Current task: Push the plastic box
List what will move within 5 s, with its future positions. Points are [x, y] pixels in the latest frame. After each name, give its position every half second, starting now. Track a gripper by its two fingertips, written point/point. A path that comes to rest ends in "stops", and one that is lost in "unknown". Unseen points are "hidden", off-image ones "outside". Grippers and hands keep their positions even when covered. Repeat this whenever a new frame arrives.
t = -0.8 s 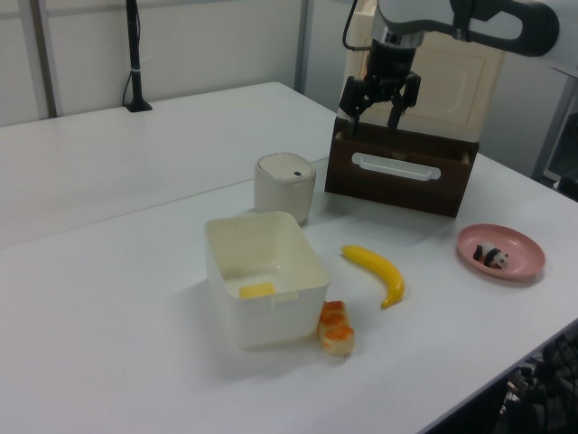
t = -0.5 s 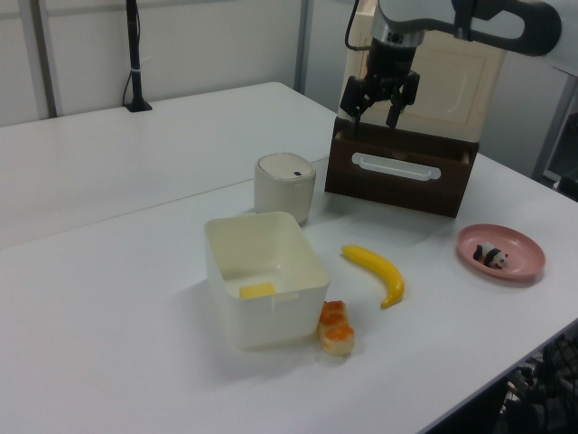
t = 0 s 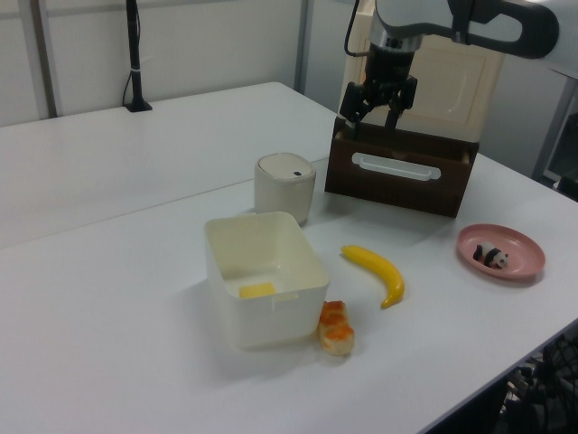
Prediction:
gripper: [388, 131]/[353, 139] [388, 131]/[353, 139] [388, 131]/[353, 138] [387, 131]/[352, 139] [386, 133]/[351, 141] [376, 148]/[350, 161] [364, 180]/[357, 201] [348, 208]/[355, 231] [341, 223]/[353, 245] [333, 239]/[347, 261] [318, 251]/[331, 275]

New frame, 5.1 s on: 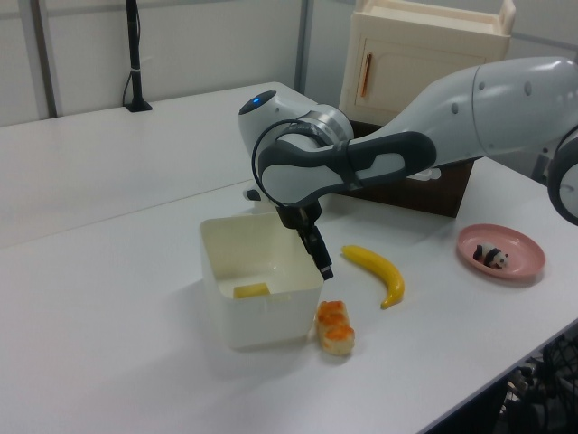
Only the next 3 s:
white plastic box: [260, 281] [239, 282] [222, 285] [214, 287] stops
gripper: [315, 253]/[328, 277] [294, 250]/[307, 275] [274, 252]/[288, 279] [266, 249]/[280, 277] [317, 160]/[322, 189] [381, 127]/[372, 151] [383, 139]/[350, 150]

